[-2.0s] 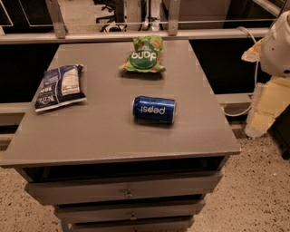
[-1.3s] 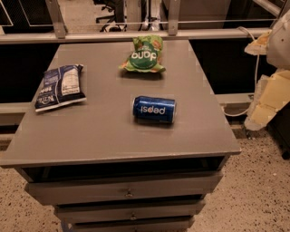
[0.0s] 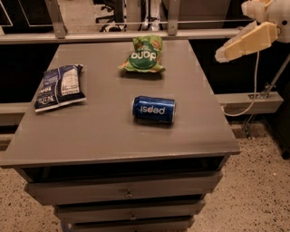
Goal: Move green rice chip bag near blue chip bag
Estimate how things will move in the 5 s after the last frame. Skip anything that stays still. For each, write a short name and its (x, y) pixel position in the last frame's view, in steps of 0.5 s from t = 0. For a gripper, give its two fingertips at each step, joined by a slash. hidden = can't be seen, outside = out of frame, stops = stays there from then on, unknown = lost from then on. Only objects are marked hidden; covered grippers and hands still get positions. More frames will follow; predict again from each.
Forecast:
robot gripper: (219, 57)/(244, 8) (215, 63)/(244, 18) (211, 70)/(244, 28) (199, 76)/(232, 42) (186, 83)/(216, 53) (176, 85)/(205, 54) (166, 84)/(196, 54) (157, 79)/(190, 53) (149, 75)/(182, 51) (142, 73)/(174, 49) (138, 72)/(169, 48)

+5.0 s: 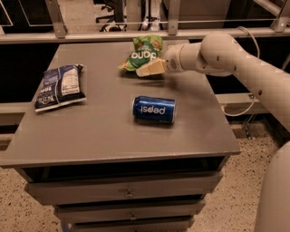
green rice chip bag: (144, 55) (143, 54) (142, 53) (138, 50) (128, 47) (115, 53) (102, 59) (101, 69) (101, 76) (103, 77) (104, 79)
robot gripper: (138, 72)/(169, 48) (138, 69)/(156, 53) (141, 67)/(149, 58) (140, 63)/(145, 57) (133, 58)/(137, 52) (122, 63)/(126, 56) (111, 68)/(115, 61) (110, 78)/(114, 70) (110, 84)/(114, 77) (112, 86)/(116, 78) (114, 91)/(126, 74)

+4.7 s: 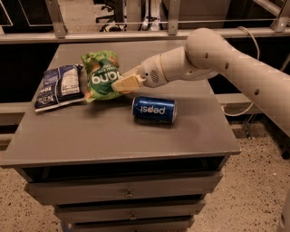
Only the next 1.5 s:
robot gripper: (113, 86)/(117, 78) (114, 93)/(130, 71) (117, 92)/(139, 66) (134, 80)/(163, 57)

